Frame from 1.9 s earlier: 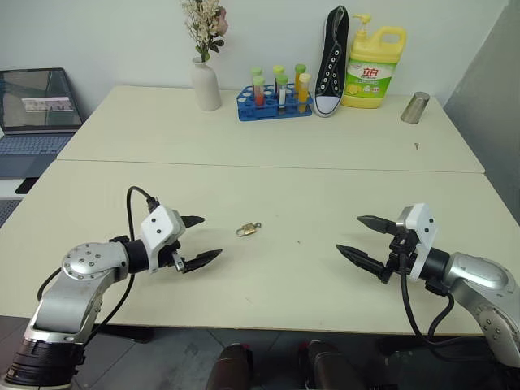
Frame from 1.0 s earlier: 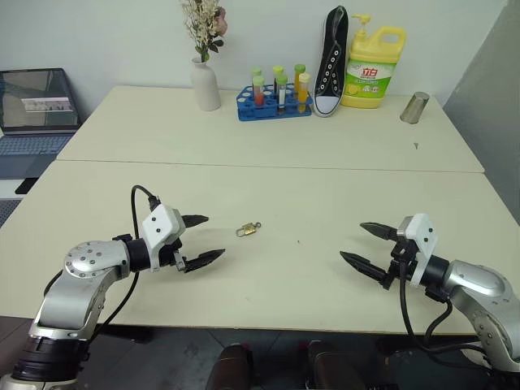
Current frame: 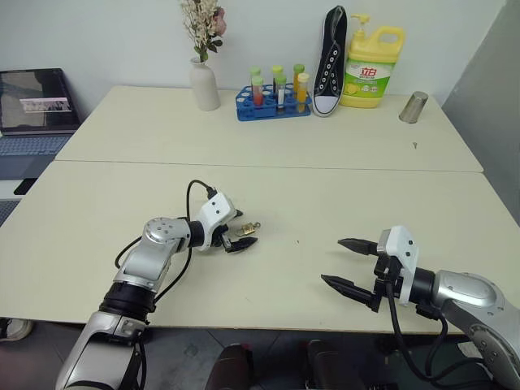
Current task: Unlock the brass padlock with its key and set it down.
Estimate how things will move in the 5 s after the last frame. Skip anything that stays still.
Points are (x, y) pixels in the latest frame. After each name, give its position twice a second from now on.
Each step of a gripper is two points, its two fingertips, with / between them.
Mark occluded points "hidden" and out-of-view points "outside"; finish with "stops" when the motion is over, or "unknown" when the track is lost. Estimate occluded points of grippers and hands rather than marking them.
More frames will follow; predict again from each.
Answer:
brass padlock: (247, 230) (249, 232) (264, 241) (300, 223) (297, 223) (293, 222) (293, 222) (293, 222) (292, 221) stops
small silver key: (257, 226) (259, 229) (275, 241) (315, 223) (312, 223) (308, 224) (308, 224) (307, 224) (305, 223) stops
left gripper: (243, 214)/(258, 239) (254, 227)/(259, 236) (270, 236)/(272, 247) (311, 215)/(311, 232) (308, 215)/(307, 229) (305, 215)/(302, 227) (305, 215)/(302, 227) (305, 215)/(302, 227) (304, 215)/(301, 227) stops
right gripper: (337, 241)/(321, 275) (336, 241)/(319, 276) (351, 232)/(329, 262) (357, 235)/(334, 262) (335, 225)/(316, 252) (314, 214)/(299, 241) (311, 217)/(301, 234) (308, 219)/(303, 228) (304, 221)/(302, 223) (301, 220)/(300, 221) (299, 219)/(298, 222)

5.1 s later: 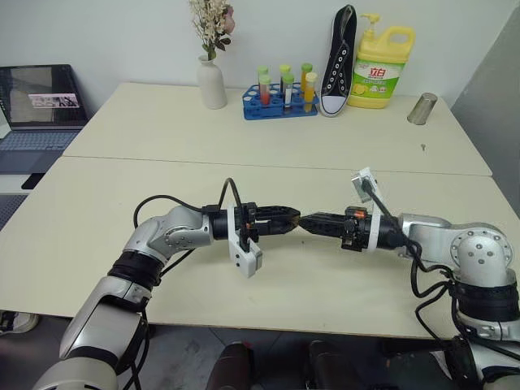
left gripper: (301, 213)/(297, 225) (302, 215)/(298, 227) (302, 215)/(298, 227) (301, 213)/(297, 230) (299, 209)/(295, 237) (292, 203)/(291, 234) (292, 212)/(292, 229) (292, 220)/(295, 224) (287, 222)/(288, 225) (293, 203)/(292, 207) (293, 211)/(292, 215)
right gripper: (299, 219)/(297, 223) (310, 216)/(301, 231) (299, 218)/(294, 227) (295, 219)/(292, 224) (295, 219)/(292, 224) (297, 217)/(294, 223) (298, 216)/(295, 223) (299, 215)/(296, 223) (301, 214)/(298, 221) (301, 219)/(297, 225) (301, 219)/(297, 225)

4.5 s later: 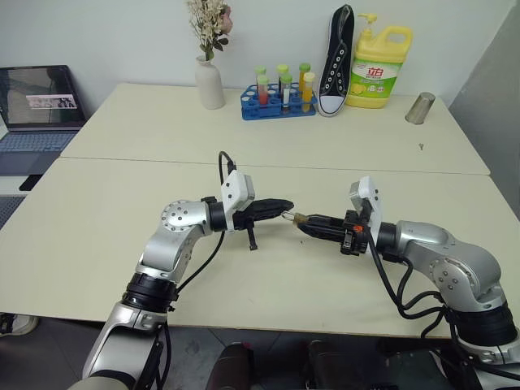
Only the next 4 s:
brass padlock: (296, 218) (296, 218) (296, 218) (296, 219) (298, 219) (301, 236) (295, 248) (300, 250) (298, 251)
small silver key: (310, 223) (310, 224) (310, 224) (310, 225) (310, 227) (313, 244) (306, 255) stops
left gripper: (293, 203)/(292, 207) (293, 211)/(292, 215) (292, 219)/(292, 223) (294, 214)/(294, 217) (287, 212)/(287, 215) (263, 224)/(260, 255) (268, 231)/(262, 275) (270, 231)/(266, 275) (256, 232)/(258, 272)
right gripper: (301, 219)/(297, 225) (301, 219)/(297, 225) (301, 219)/(297, 226) (301, 220)/(297, 227) (301, 222)/(297, 229) (305, 240)/(301, 245) (298, 253)/(295, 257) (304, 254)/(301, 258) (351, 234)/(336, 264)

